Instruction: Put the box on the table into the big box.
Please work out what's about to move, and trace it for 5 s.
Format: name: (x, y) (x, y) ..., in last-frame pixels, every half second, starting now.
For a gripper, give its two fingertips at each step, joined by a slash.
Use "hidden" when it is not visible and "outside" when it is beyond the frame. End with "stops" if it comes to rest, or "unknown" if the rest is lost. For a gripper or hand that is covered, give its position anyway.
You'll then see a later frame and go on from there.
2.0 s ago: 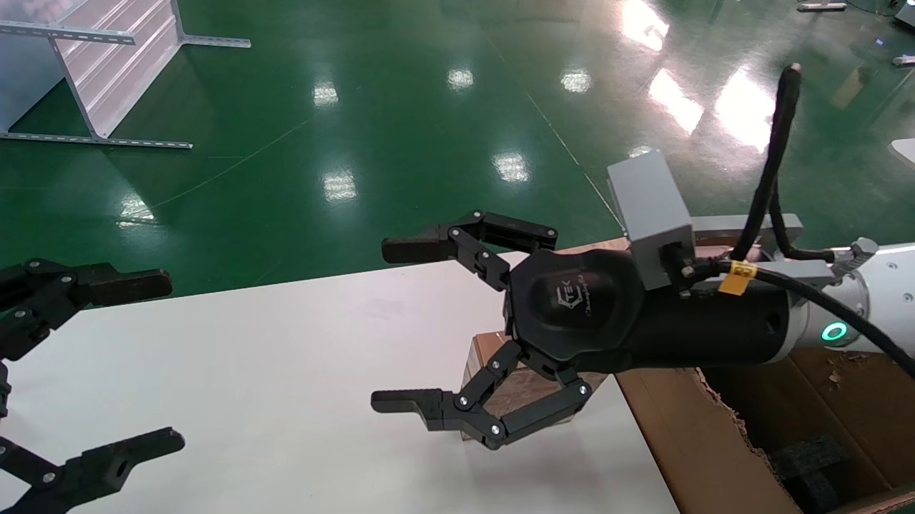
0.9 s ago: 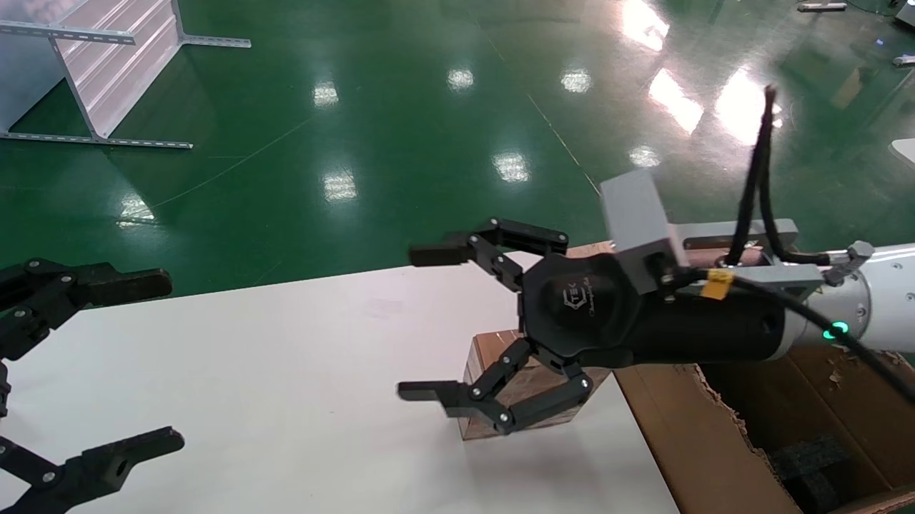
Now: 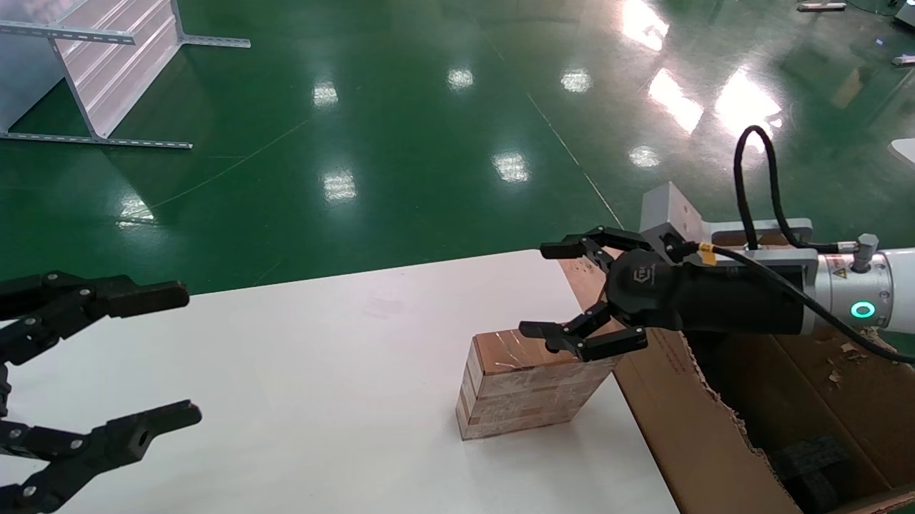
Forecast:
robot's right gripper: (504, 335)/(519, 273) (522, 355)/(534, 294) (527, 370)/(536, 310) (519, 383)/(526, 323) (522, 396)/(527, 336) (526, 396)/(531, 336) (527, 394)/(533, 335) (530, 391)/(536, 333) (530, 391)/(535, 333) (528, 389)/(534, 335) (524, 381)/(528, 344)

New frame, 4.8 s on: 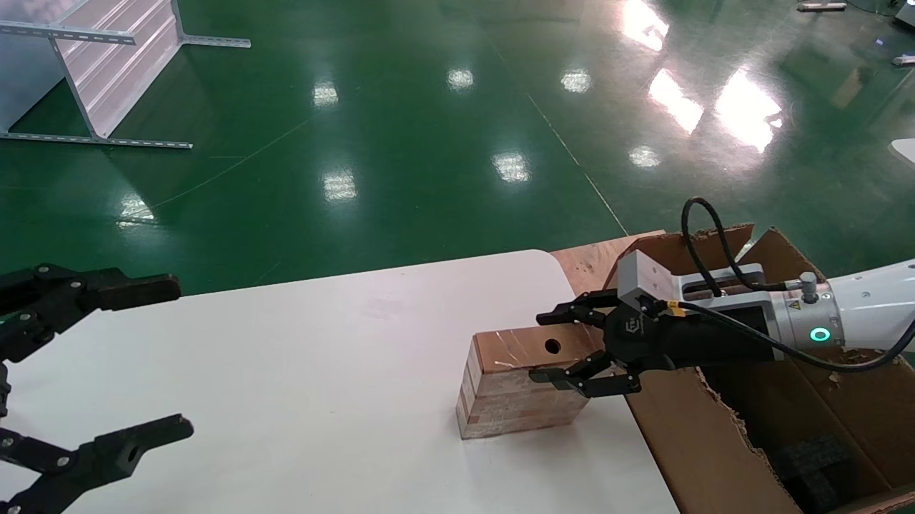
small brown cardboard box: (532, 378) (533, 376) (523, 336) (647, 305) (771, 274) (813, 298) (822, 340) (825, 350) (818, 358) (809, 364) (802, 368)
robot's right gripper: (526, 385)/(531, 340) (521, 376)/(525, 348) (531, 303)/(536, 278) (717, 156)/(733, 133) (826, 200)/(847, 184) (824, 277)/(844, 267) (840, 320)/(862, 314) (845, 326)/(868, 322) (837, 351)/(860, 347) (826, 359)/(849, 355) (809, 360)/(830, 357)

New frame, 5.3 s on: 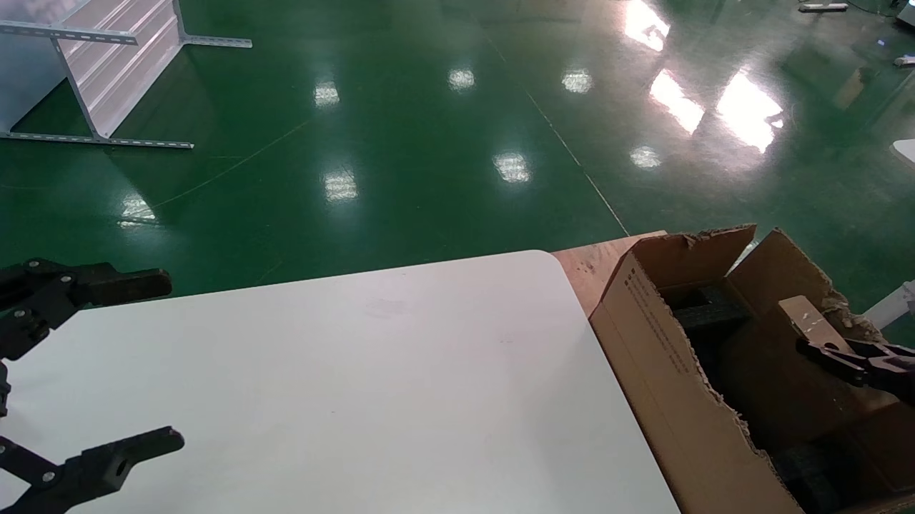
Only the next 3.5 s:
small brown cardboard box: (798, 370) (796, 371) (793, 370) (772, 373) (759, 400) stops
robot's right gripper: (802, 363)/(824, 360) (796, 365)/(818, 362) (794, 365)/(818, 362) (790, 367)/(827, 362) (755, 308)/(799, 296) (734, 229)/(781, 209) (690, 209)/(732, 185) (603, 190)/(637, 155)

